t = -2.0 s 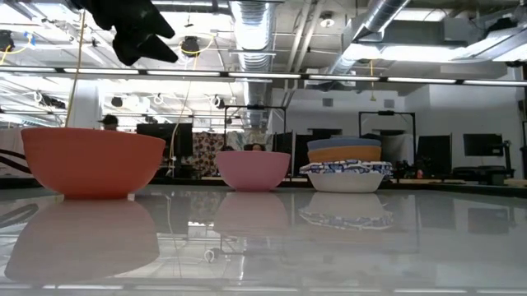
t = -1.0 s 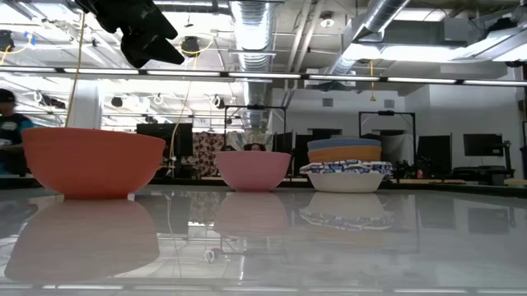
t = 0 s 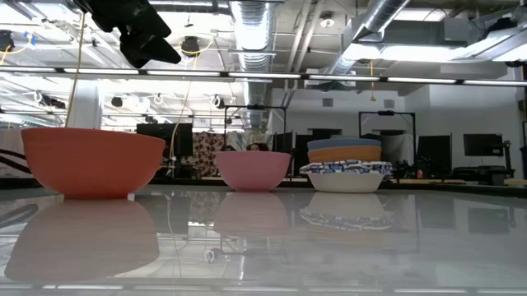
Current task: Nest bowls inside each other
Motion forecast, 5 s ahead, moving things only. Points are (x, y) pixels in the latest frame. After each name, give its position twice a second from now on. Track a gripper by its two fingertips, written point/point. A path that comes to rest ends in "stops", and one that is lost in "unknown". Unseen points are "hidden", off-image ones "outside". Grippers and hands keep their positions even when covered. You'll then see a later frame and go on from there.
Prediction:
teal bowl: hidden hidden (443, 128) (394, 122) (345, 116) (343, 135) (341, 150) stops
robot's left gripper: (180, 57)/(170, 34) (178, 59)/(168, 36) (175, 63)/(166, 40) (172, 66)/(163, 44) (174, 67)/(166, 46) (175, 67)/(167, 47) (174, 67)/(167, 47) (176, 67)/(170, 47) (175, 26)/outside (165, 8)/outside (162, 18)/outside
robot's right gripper: outside outside (451, 127)/(451, 128) (360, 88)/(360, 88) (365, 114)/(366, 114) (368, 129)/(368, 129) (358, 148)/(363, 150) (352, 118)/(360, 122) (283, 50)/(283, 57) (254, 138)/(257, 136) (261, 154)/(263, 151)

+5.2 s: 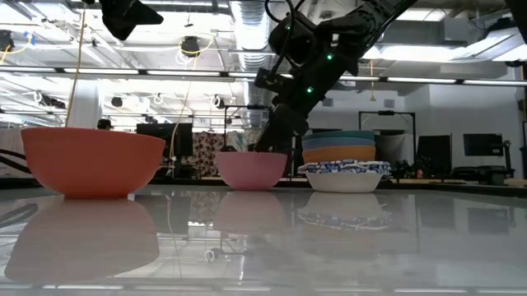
pink bowl: (251, 170) (253, 170) (255, 166) (263, 147) (272, 96) (336, 101) (343, 129) (342, 136) stops
robot's left gripper: (163, 18)/outside (163, 18)/outside (161, 22)/outside (160, 23)/outside (157, 29)/(147, 5) (157, 29)/(146, 5) (158, 26)/(148, 1) (158, 26)/(148, 1) (127, 92)/(125, 82) (125, 118)/(122, 116) (121, 132)/(114, 133)
robot's right gripper: (257, 148)/(258, 144) (259, 152)/(260, 147) (261, 167)/(262, 161) (254, 144)/(254, 144) (270, 74)/(270, 74) (346, 88)/(346, 88) (341, 128)/(341, 128) (336, 115)/(336, 116) (331, 41)/(331, 50) (332, 32)/(330, 41) (332, 29)/(329, 39)

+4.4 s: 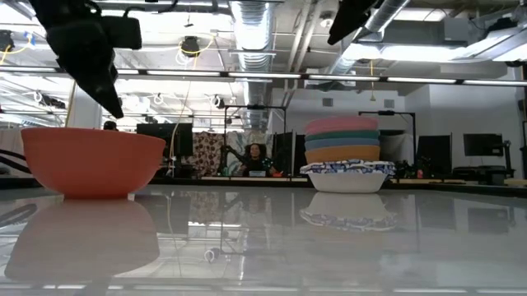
red bowl: (92, 162) (91, 160) (89, 158) (88, 155) (152, 145) (210, 90) (210, 72) (218, 64) (225, 62) (230, 70) (237, 92)
robot's left gripper: (124, 114)/(121, 110) (124, 129)/(118, 130) (118, 142)/(111, 141) (105, 168)/(104, 168) (151, 137)/(151, 137) (197, 84)/(197, 84) (190, 63)/(190, 63) (204, 55)/(204, 55) (207, 52)/(207, 52) (209, 51)/(209, 51) (210, 50)/(218, 51)
robot's right gripper: (333, 33)/(331, 42) (332, 29)/(329, 39) (332, 28)/(330, 38) (337, 16)/(332, 28) outside/(331, 12) (280, 48)/(291, 43) (246, 4)/(261, 3) outside (252, 39)/(267, 36) (263, 53)/(264, 53) (259, 86)/(260, 86)

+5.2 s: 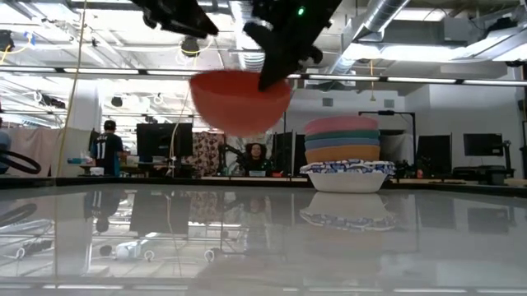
red bowl: (240, 103) (287, 103) (334, 103) (341, 117) (341, 132) stops
robot's left gripper: (207, 33)/(216, 32) outside (163, 5)/outside (155, 18)/outside (105, 51)/(68, 14) (98, 47)/(55, 9) (73, 82)/(35, 57) outside outside outside (103, 124)/(103, 124)
robot's right gripper: (262, 88)/(263, 88) (340, 63)/(340, 63) (348, 107)/(349, 108) (355, 121)/(360, 123) (339, 96)/(349, 103) (347, 125)/(352, 128) (341, 88)/(345, 93) (351, 73)/(355, 78) (352, 74)/(356, 80) (353, 75)/(356, 81) (348, 69)/(352, 75)

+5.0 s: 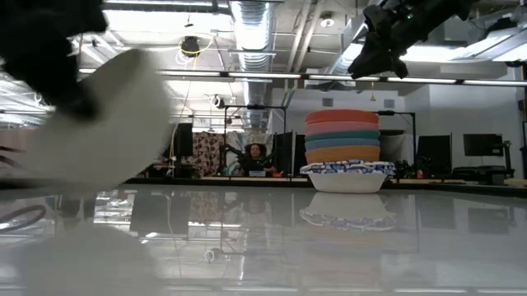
plain off-white bowl: (99, 126) (181, 74) (263, 22) (265, 21) (266, 20) (266, 20) (267, 20) (282, 19) (333, 10) hidden hidden
robot's left gripper: (103, 124)/(103, 124) (186, 65)/(186, 65) (238, 35)/(238, 35) (243, 41)/(243, 41) (243, 39)/(243, 39) (241, 39)/(241, 39) (243, 43)/(244, 42) (243, 60)/(258, 50) (248, 65)/(262, 57) (258, 63)/(265, 42) (258, 49)/(249, 7)
robot's right gripper: (348, 69)/(352, 75) (332, 33)/(335, 38) (343, 18)/(348, 21) (316, 34)/(324, 32) (294, 25)/(303, 26) (290, 25)/(299, 27) (297, 28)/(298, 28) (306, 29)/(306, 29) (366, 4)/(366, 4) outside outside

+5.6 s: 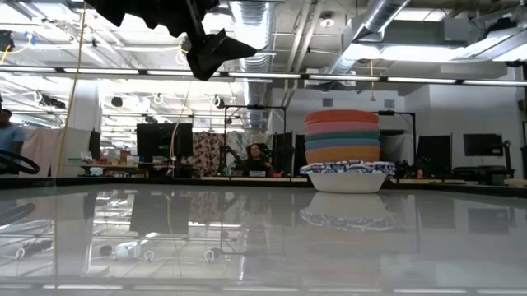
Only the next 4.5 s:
plain off-white bowl: hidden hidden hidden (330, 52) (339, 103) (341, 115) (341, 119) stops
robot's left gripper: (252, 49)/outside (236, 61)/(221, 7) (230, 54)/outside (220, 48)/outside (215, 56)/outside (212, 67)/(189, 7) (216, 74)/(199, 22) outside outside outside
robot's right gripper: outside outside outside (364, 66)/(364, 66) (363, 108)/(363, 108) (370, 118)/(372, 120) (363, 100)/(374, 109) (381, 11)/(383, 24) outside outside

